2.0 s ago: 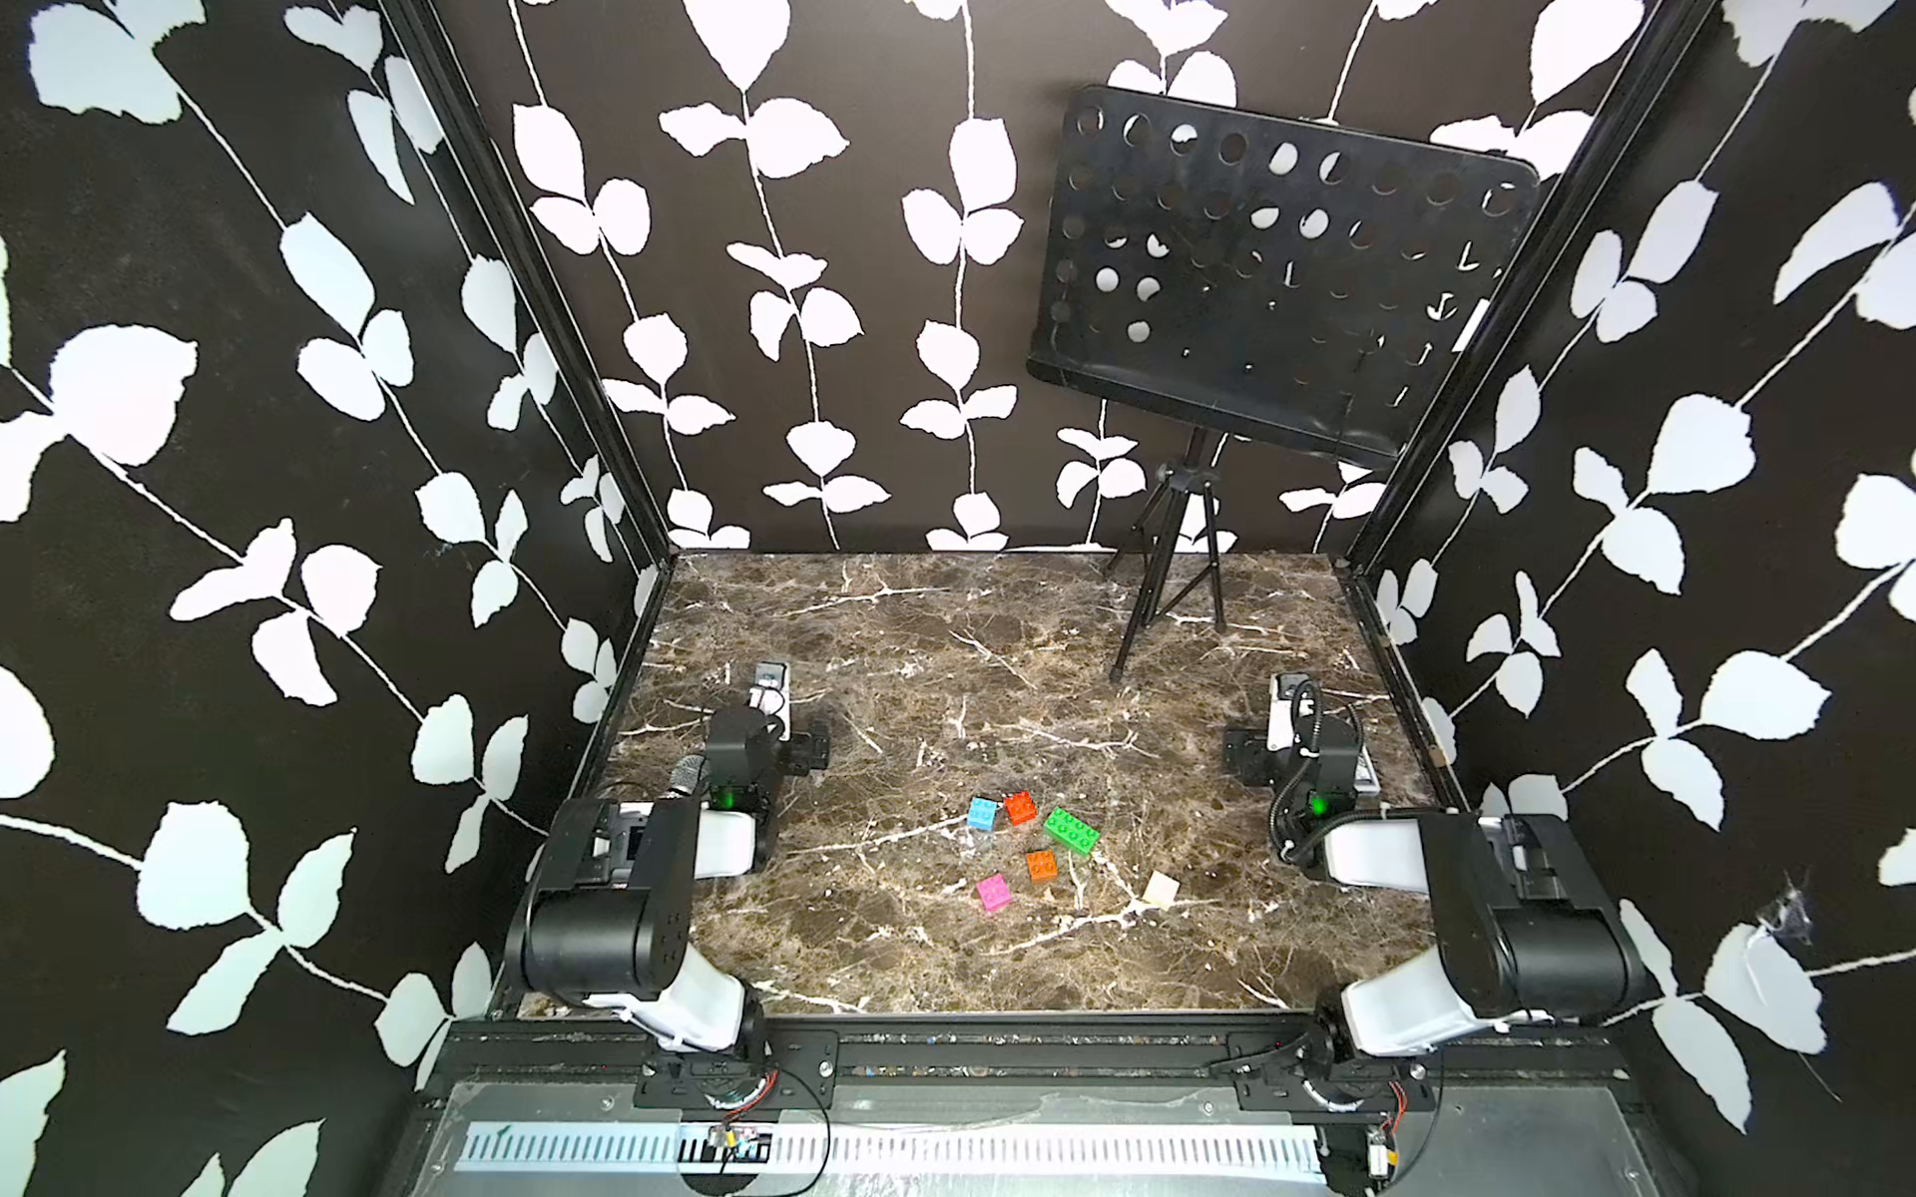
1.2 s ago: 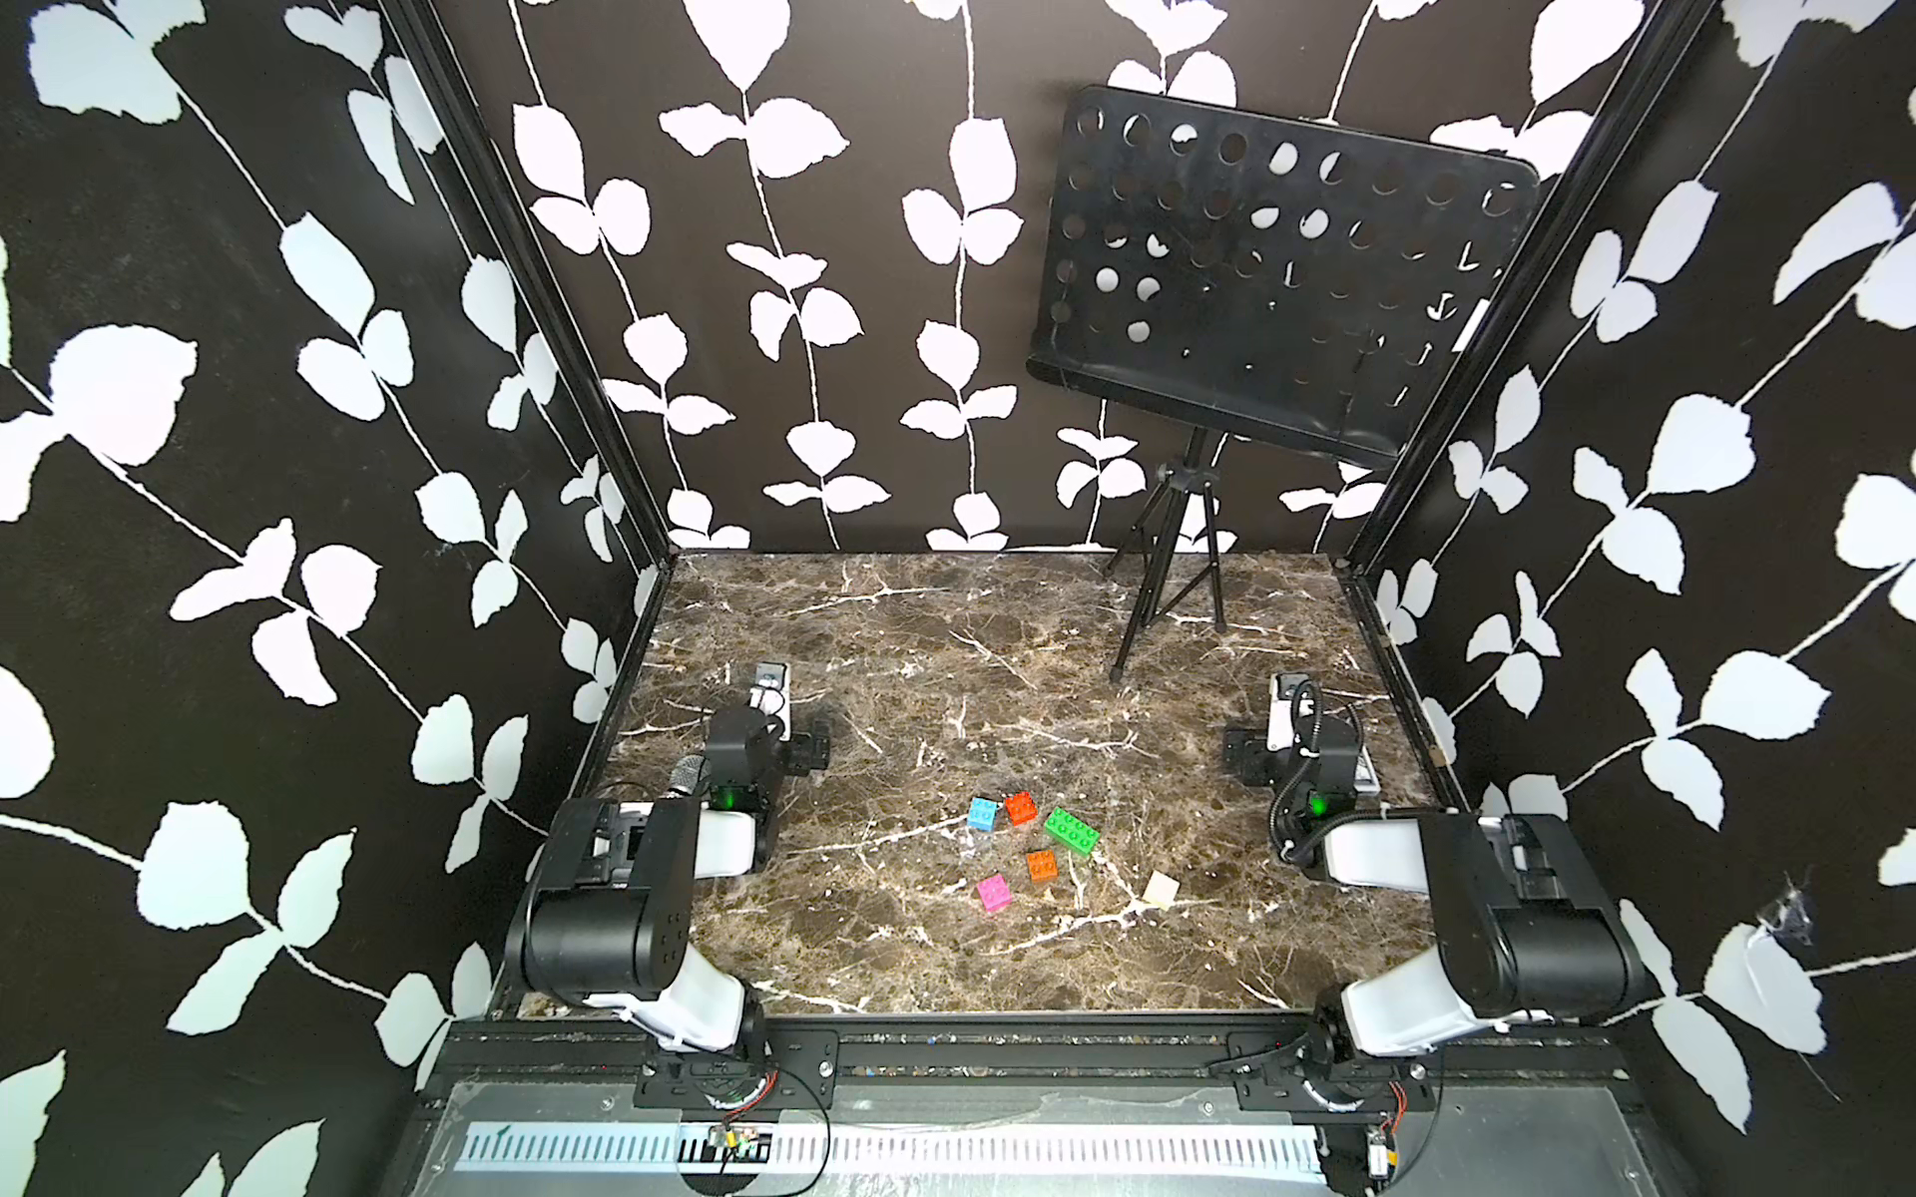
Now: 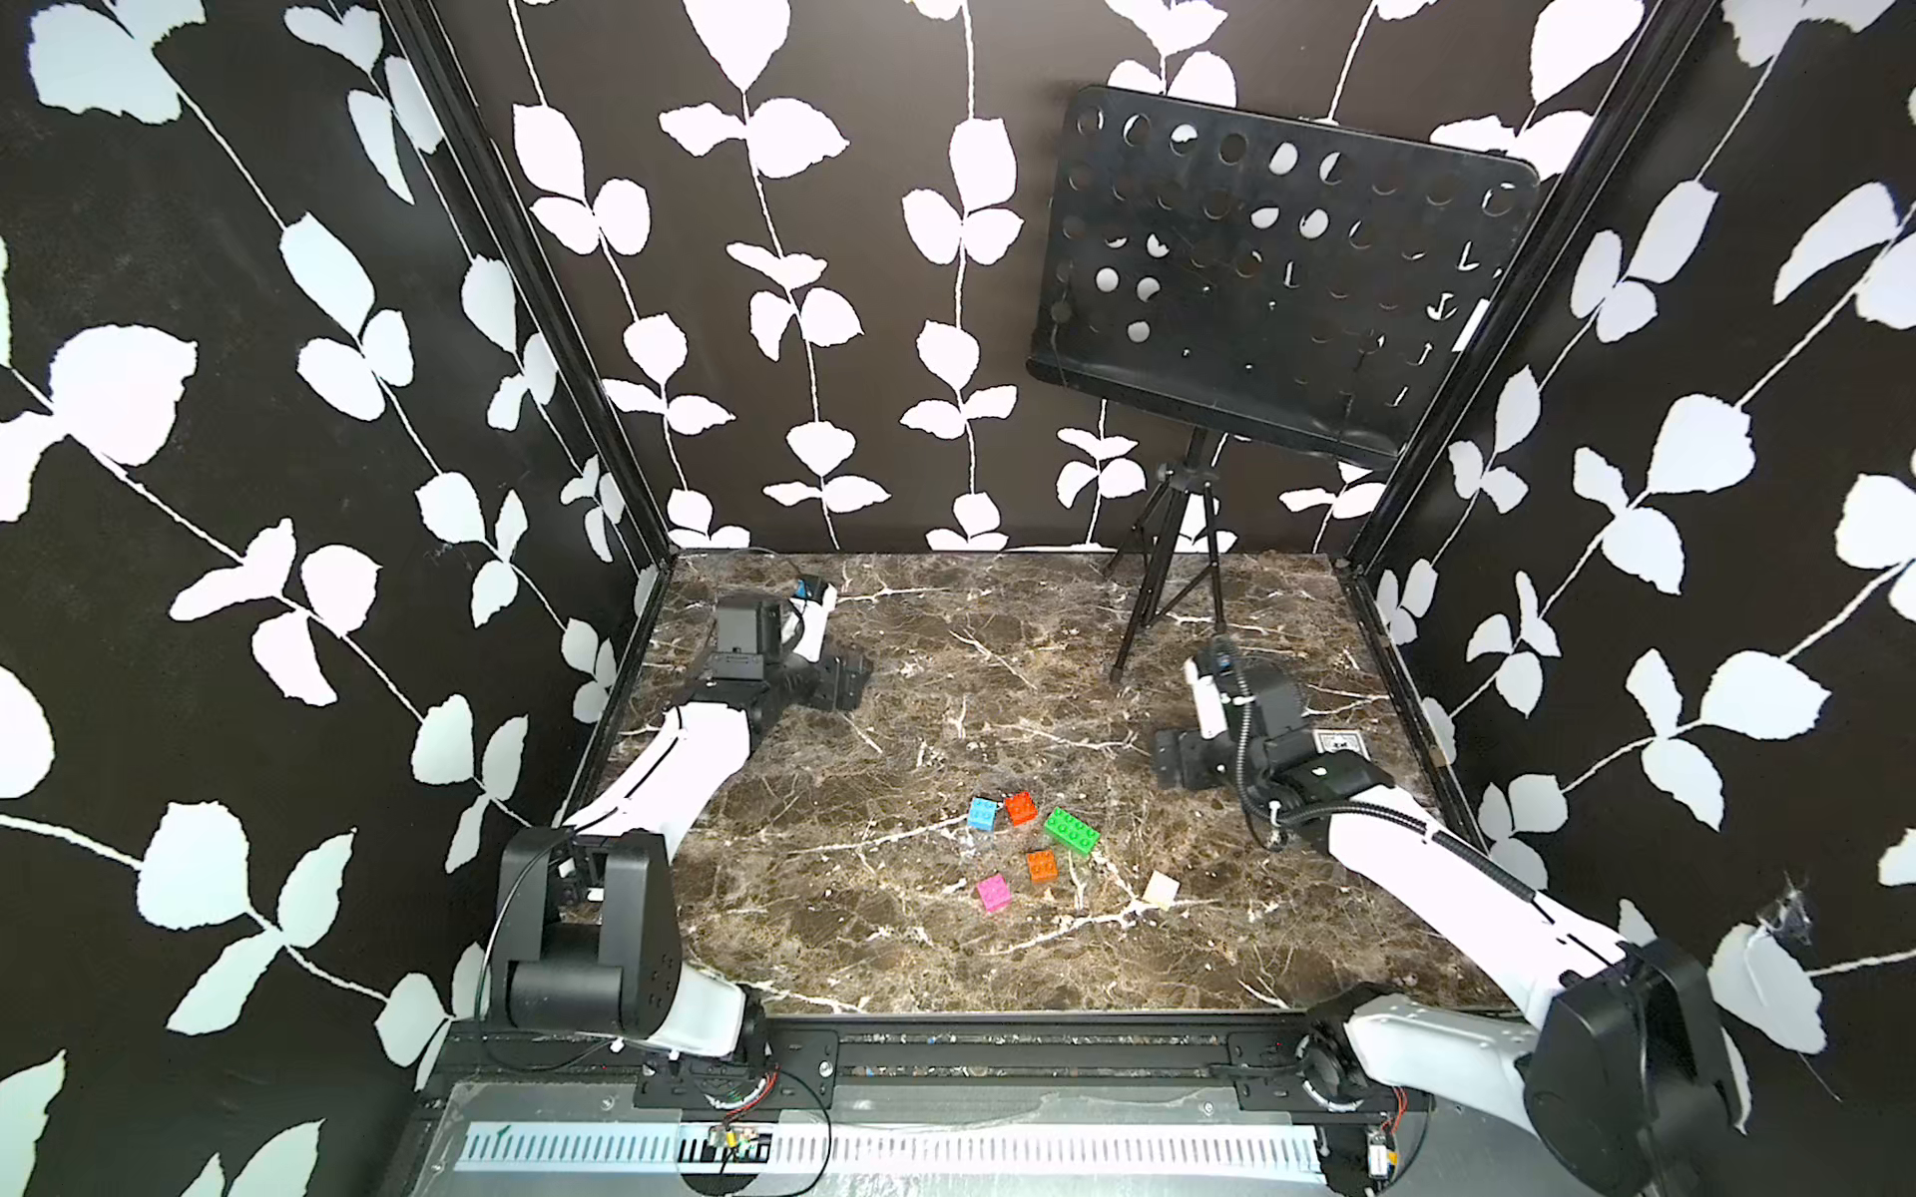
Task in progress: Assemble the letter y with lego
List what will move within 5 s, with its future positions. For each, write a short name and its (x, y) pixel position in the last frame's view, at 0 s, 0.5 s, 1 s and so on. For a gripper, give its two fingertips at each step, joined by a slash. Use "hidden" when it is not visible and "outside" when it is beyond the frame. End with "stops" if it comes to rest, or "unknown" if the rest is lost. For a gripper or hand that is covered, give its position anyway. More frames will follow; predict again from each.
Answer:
green long lego brick: (1072, 832) (1072, 832) hidden (1063, 826) (1065, 821) hidden hidden hidden hidden (1093, 793) (1093, 793)
robot's left gripper: (815, 658)/(870, 669) (825, 707)/(879, 713) stops
robot's right gripper: (1146, 743)/(1215, 731) (1067, 801)/(1114, 789) (1020, 829)/(1061, 824) (1009, 813)/(1046, 815) (1025, 800)/(1062, 800) (1000, 826)/(1034, 825) (1033, 809)/(1065, 813) (975, 818)/(1005, 818) (954, 816)/(984, 818) (948, 796)/(977, 796) (1019, 780)/(1052, 781)

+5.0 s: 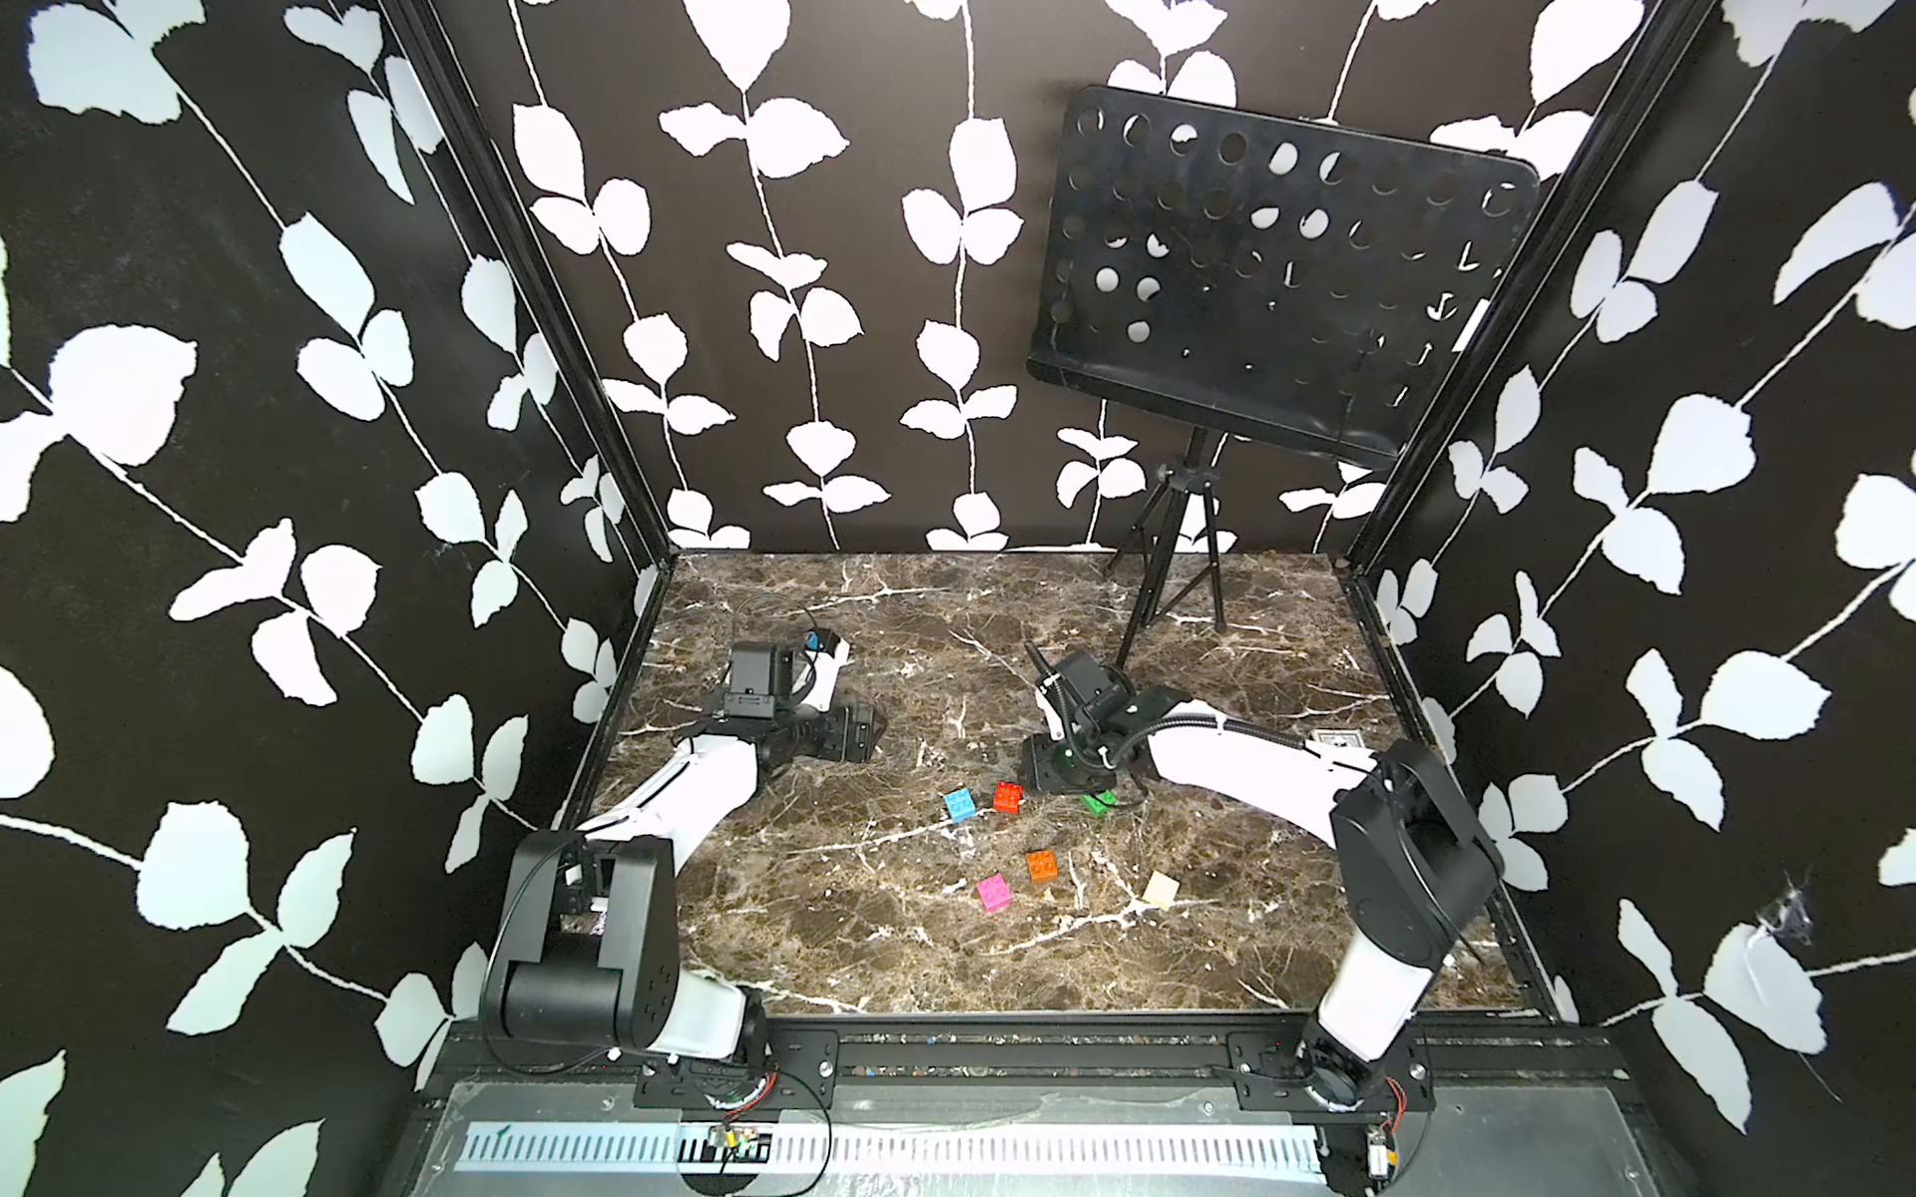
robot's right gripper: (1019, 780)/(1052, 780) (1017, 778)/(1051, 776) (997, 783)/(1030, 779) (990, 798)/(1022, 793) (992, 800)/(1022, 795) (992, 802)/(1018, 796) (1010, 798)/(1028, 793) (1061, 840)/(1081, 836) (1053, 857)/(1073, 854) stops

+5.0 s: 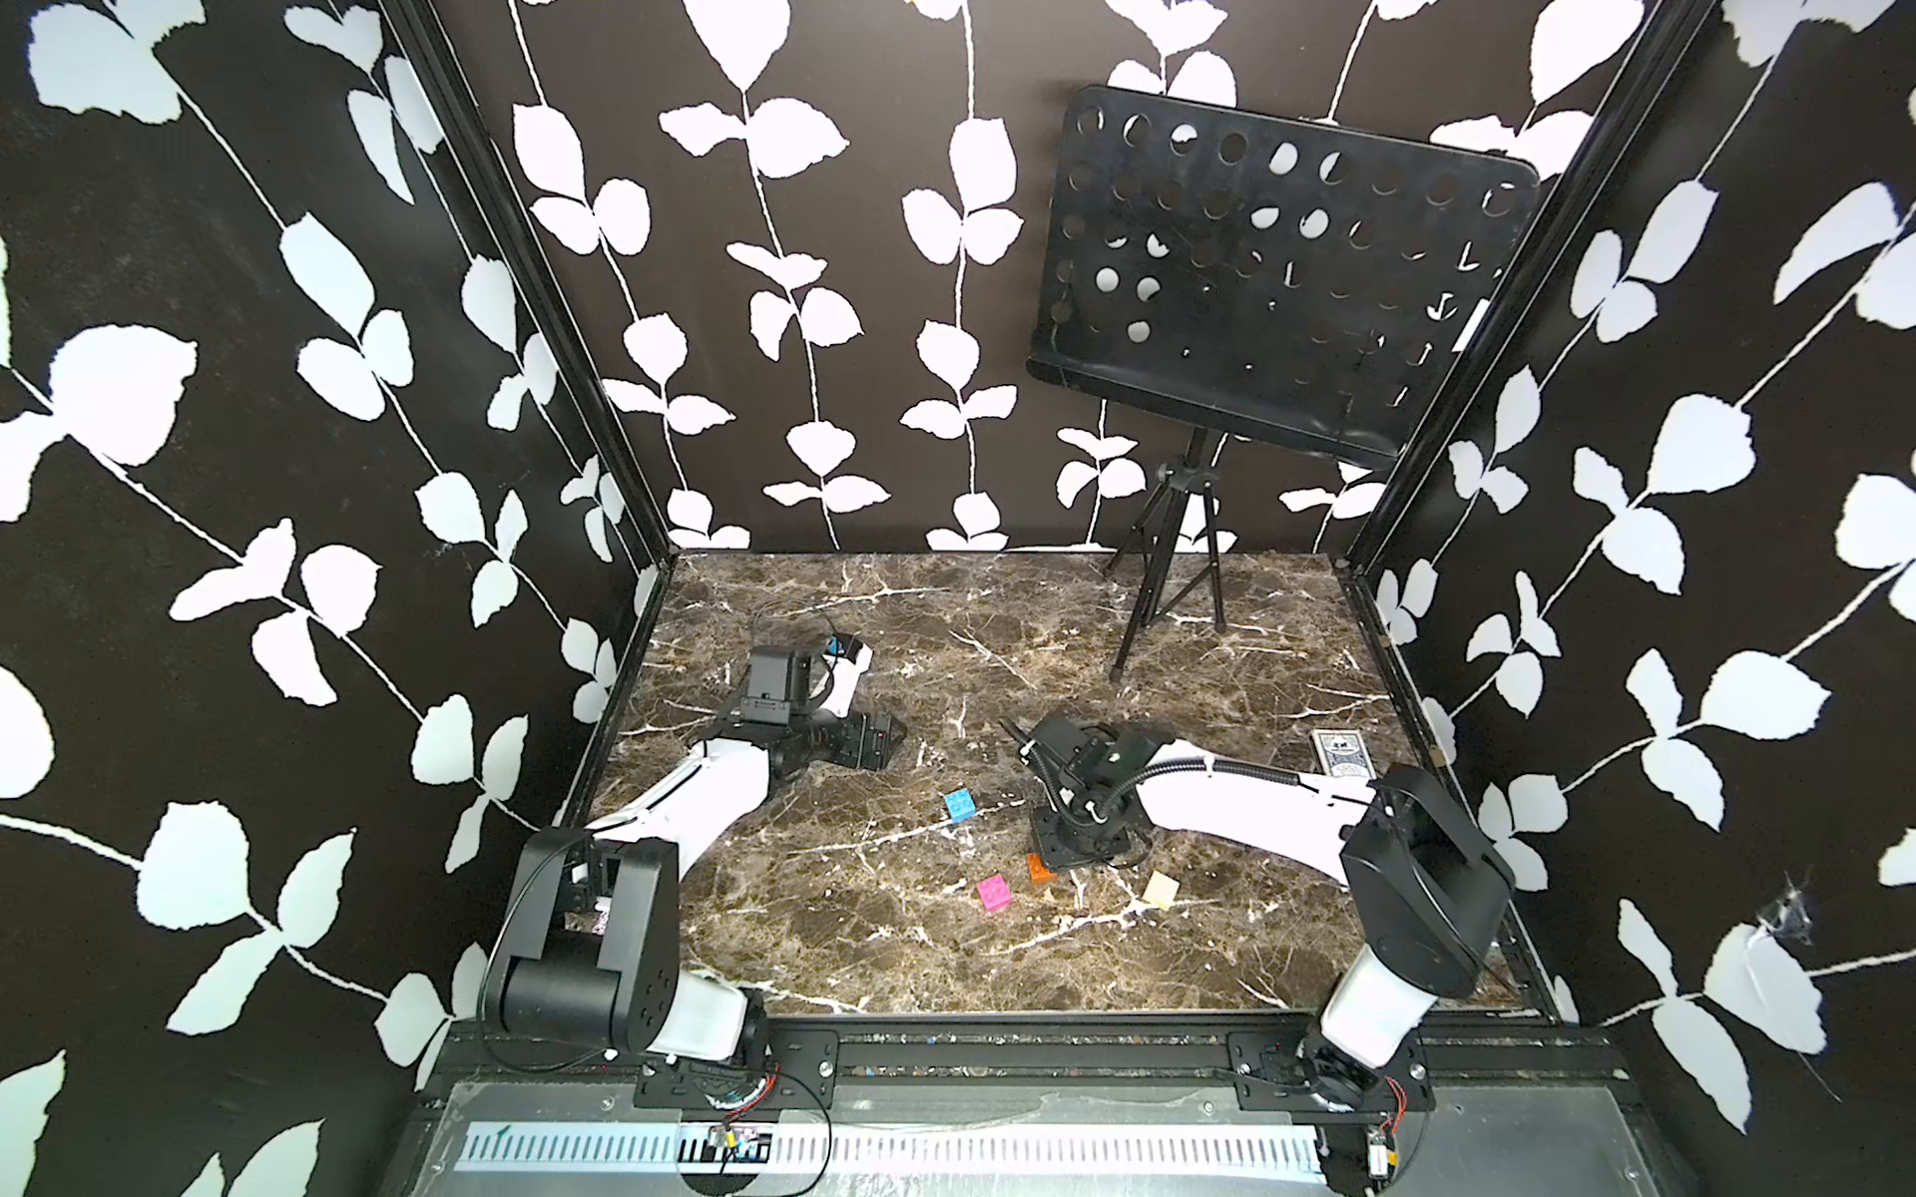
orange lego brick: (1042, 868) (1042, 868) (1042, 868) (1042, 868) (1051, 866) (1063, 860) (1075, 853) stops
robot's right gripper: (1046, 860)/(1065, 858) (1045, 862)/(1065, 859) (1047, 864)/(1067, 861) (1045, 868)/(1065, 864) (1054, 867)/(1073, 864) (1060, 861)/(1081, 857) (1069, 833)/(1110, 824) (1089, 827)/(1113, 792) (1121, 859)/(1122, 814) (1101, 869)/(1099, 827) (1090, 867)/(1087, 834)

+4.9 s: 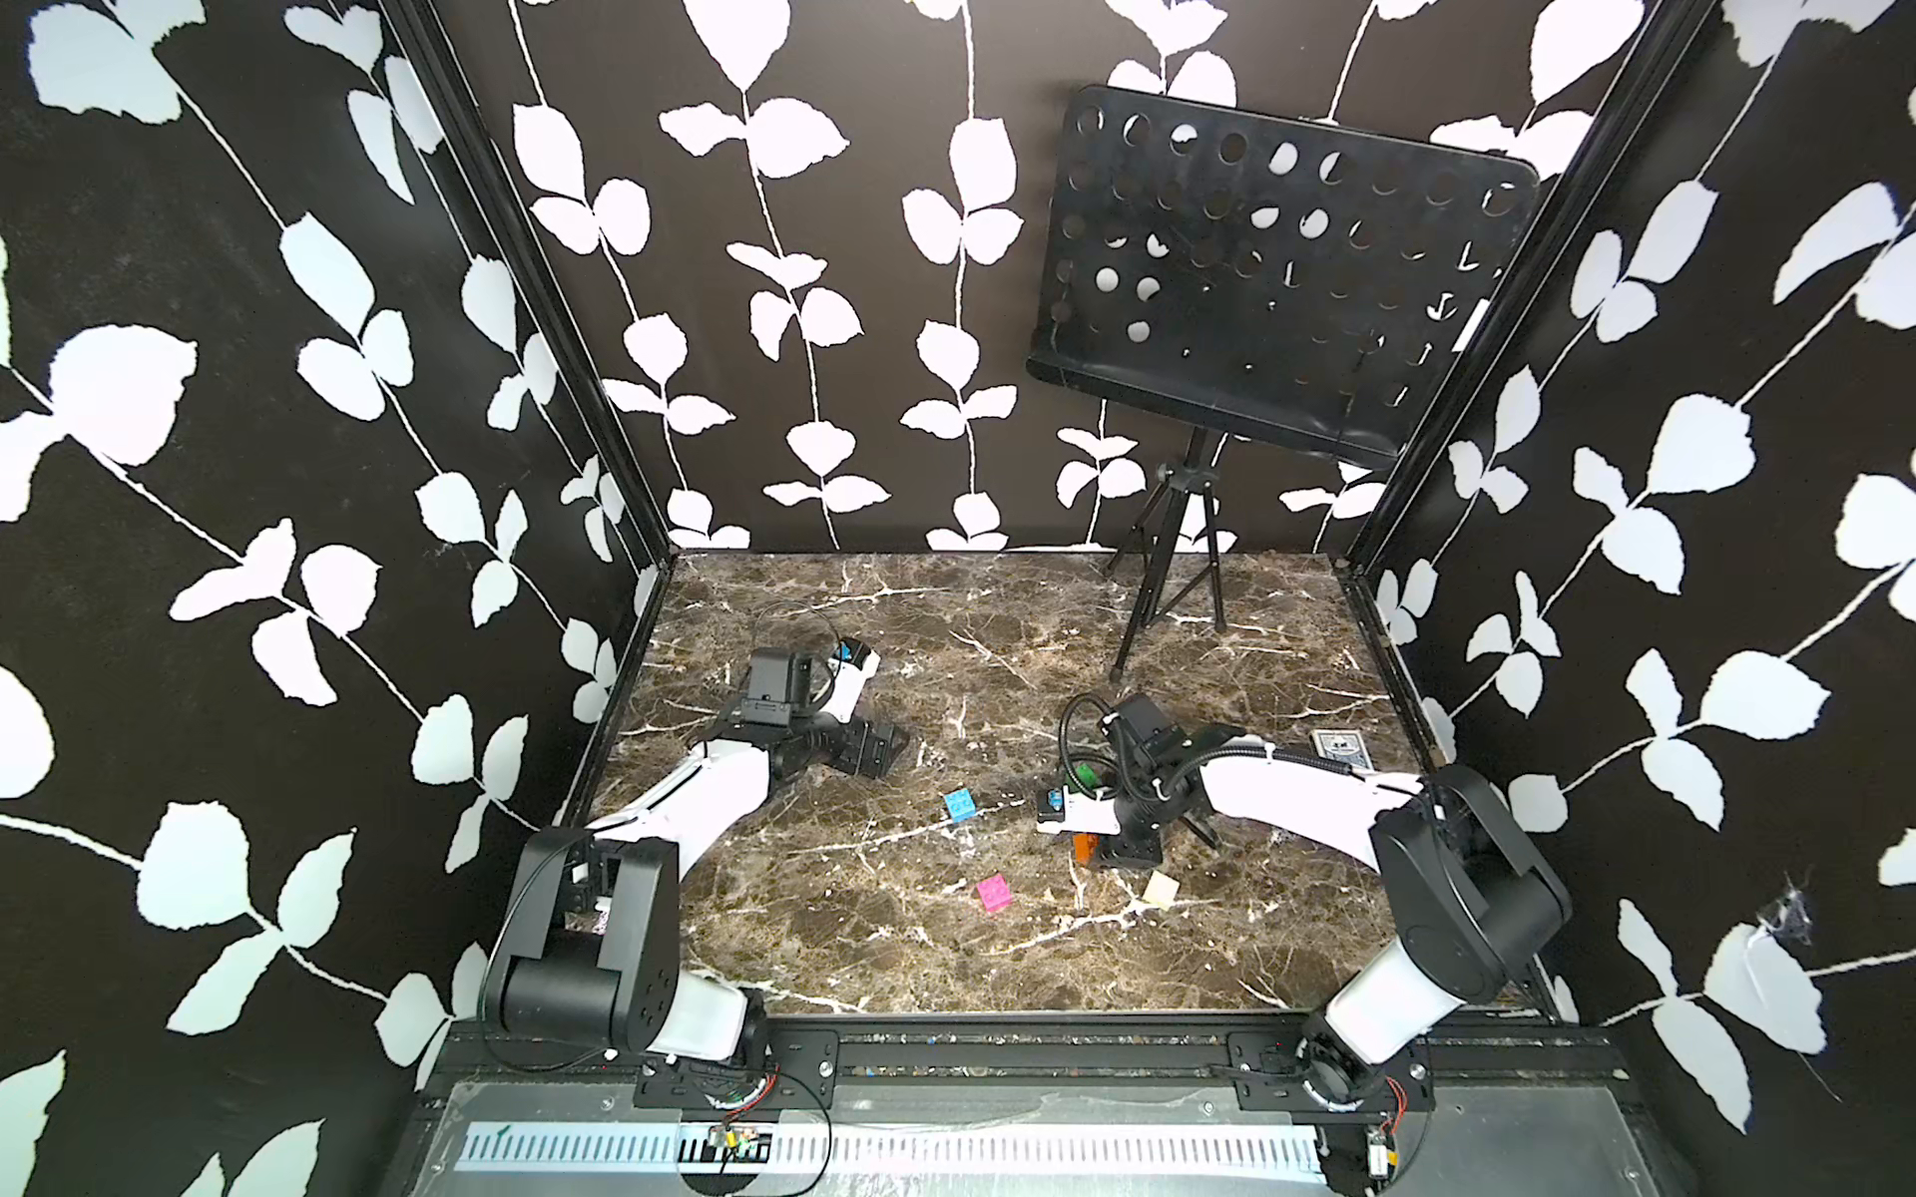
robot's left gripper: (857, 720)/(907, 738) (857, 720)/(907, 739) (857, 720)/(907, 739) (857, 720)/(907, 739) (857, 720)/(907, 739) (857, 720)/(907, 739) (857, 720)/(907, 739) (853, 721)/(904, 739) (820, 712)/(875, 723) stops
robot's right gripper: (1090, 867)/(1087, 831) (1086, 852)/(1086, 832) (1093, 843)/(1106, 828) (1088, 855)/(1103, 843) (1075, 851)/(1108, 830) (1073, 851)/(1108, 835) (1073, 848)/(1097, 836) (1068, 845)/(1085, 832) (1033, 857)/(1032, 835) (1008, 878)/(1002, 856) (1006, 898)/(999, 877)

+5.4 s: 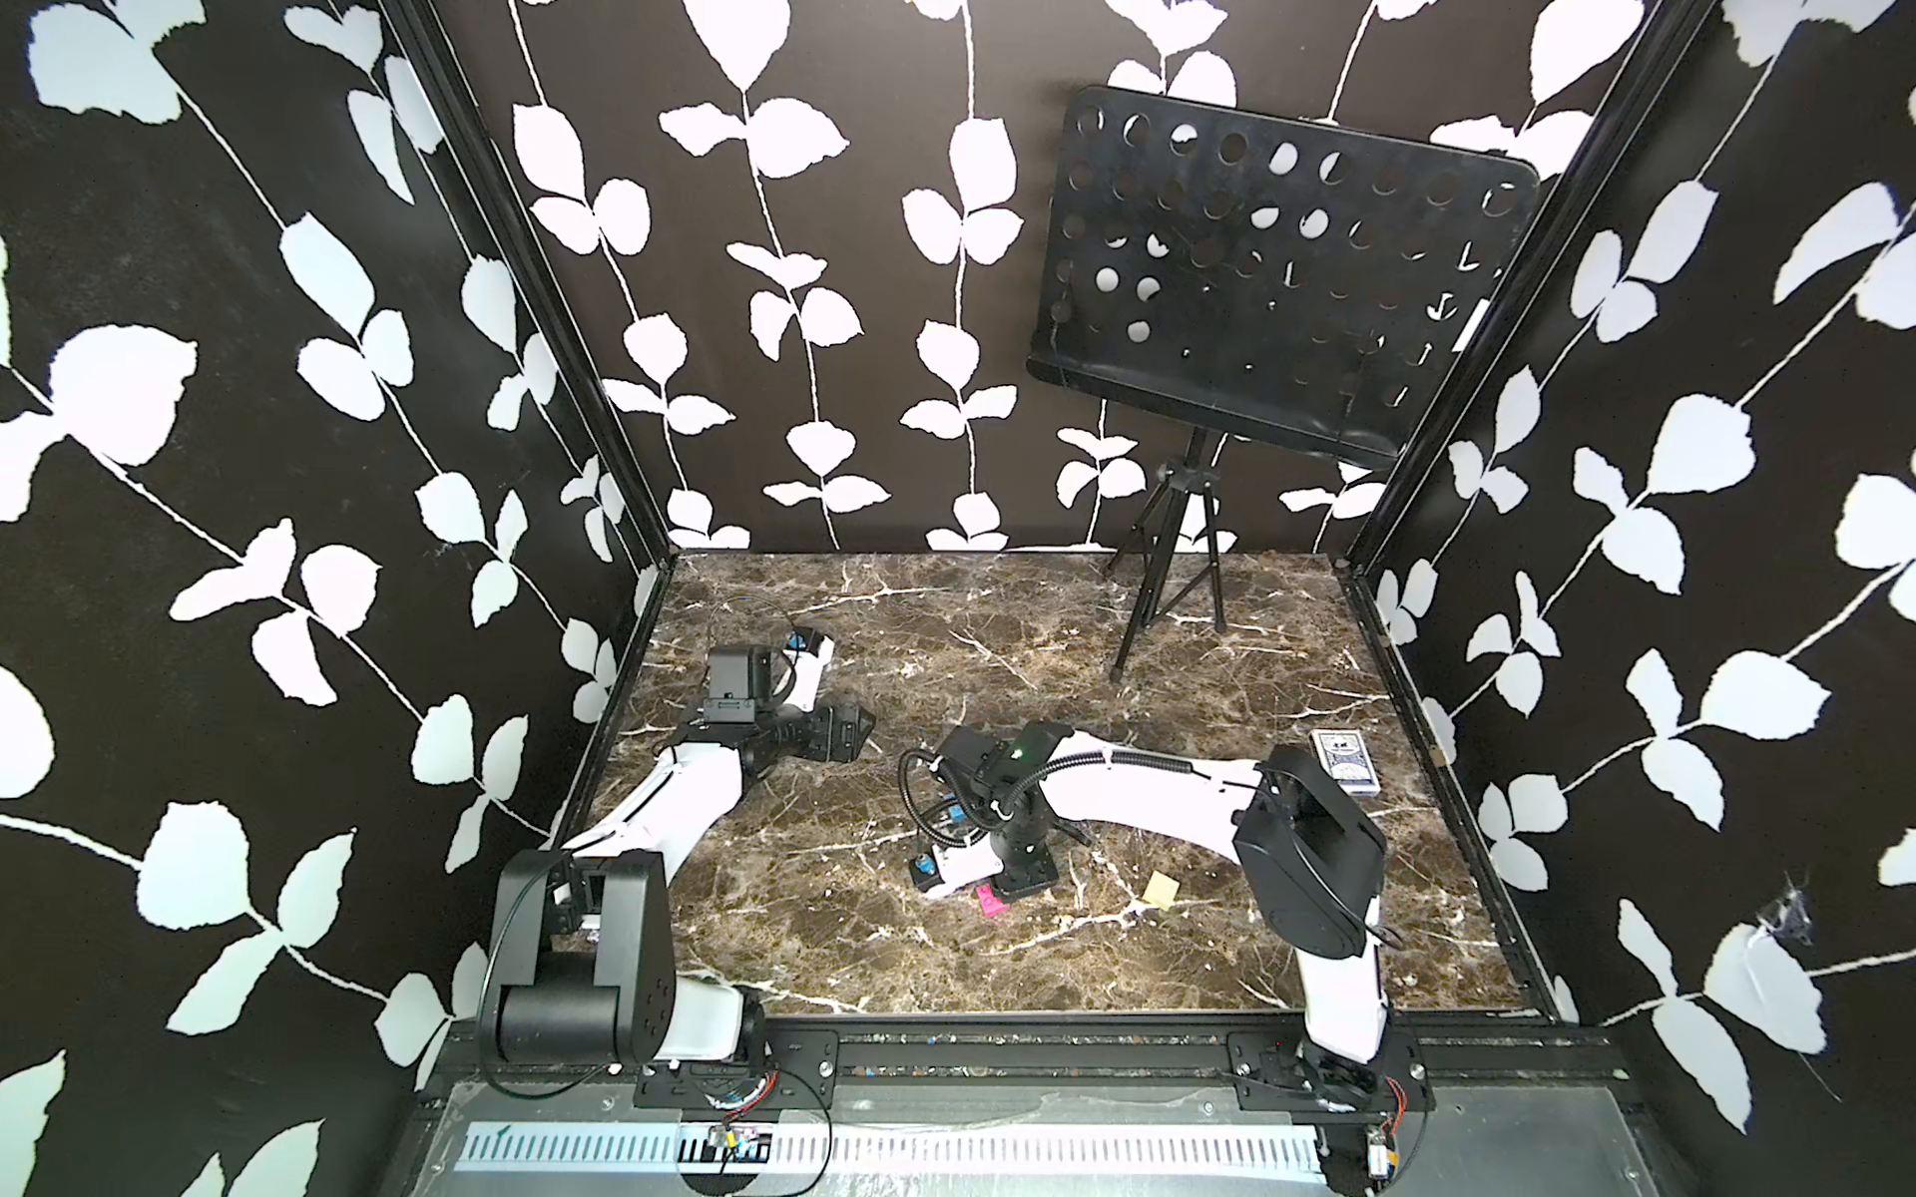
robot's right gripper: (1005, 901)/(999, 880) (1006, 913)/(1000, 891) (1014, 907)/(1010, 885) (1008, 905)/(1007, 883) (1008, 900)/(1008, 871) (1001, 882)/(1006, 844) (1073, 785)/(1105, 763) (1080, 805)/(1116, 785) (1076, 792)/(1092, 777) (1069, 791)/(1084, 762) (1081, 804)/(1105, 782)

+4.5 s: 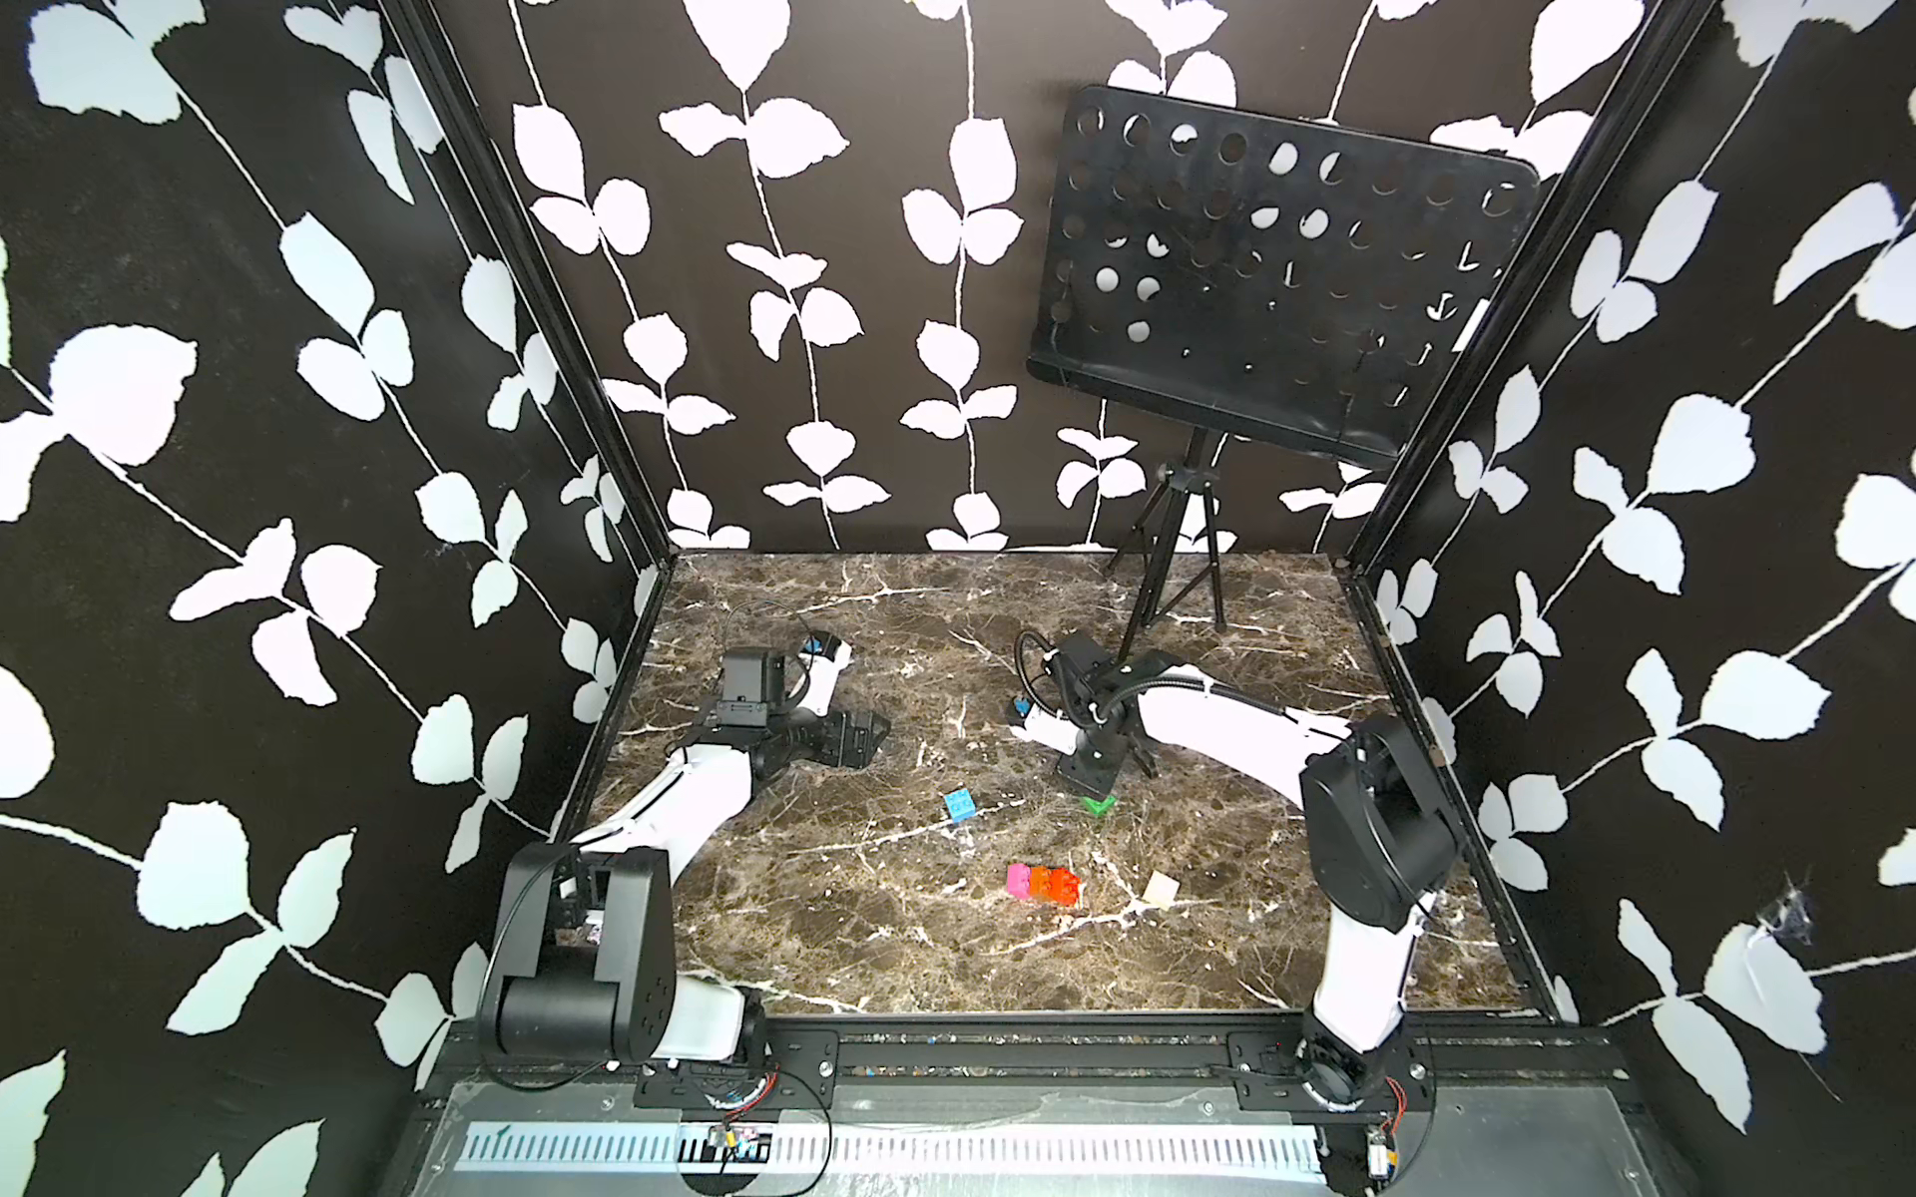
light blue lego brick: (958, 805) (958, 805) (958, 805) (958, 805) (958, 805) (958, 805) (958, 805) (958, 805) (958, 805) (983, 790) (1030, 783)
robot's right gripper: (1069, 791)/(1084, 762) (1081, 804)/(1105, 782) (1079, 794)/(1093, 783) (1069, 804)/(1069, 785) (1070, 822)/(1066, 798) (1027, 809)/(1020, 774) (991, 817)/(981, 781) (964, 822)/(954, 786) (957, 819)/(952, 799) (966, 809)/(964, 789) (1036, 812)/(1037, 792)

